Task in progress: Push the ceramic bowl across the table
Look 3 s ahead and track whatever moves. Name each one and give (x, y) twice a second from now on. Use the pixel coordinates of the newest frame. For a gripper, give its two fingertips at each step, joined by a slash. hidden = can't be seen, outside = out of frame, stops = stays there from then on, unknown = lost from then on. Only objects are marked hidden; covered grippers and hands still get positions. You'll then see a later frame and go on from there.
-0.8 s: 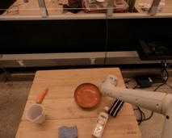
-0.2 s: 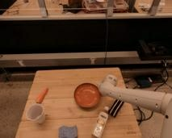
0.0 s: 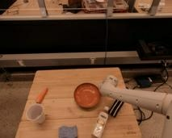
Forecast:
orange ceramic bowl: (87, 96) (84, 98) (82, 99) (79, 101) (75, 103) (72, 106) (69, 108)
robot's right gripper: (101, 91)/(98, 87) (98, 90)/(97, 89) (95, 92)/(94, 91) (92, 93)/(91, 93) (88, 96)/(87, 95) (86, 98)/(85, 98) (83, 101)/(83, 100)

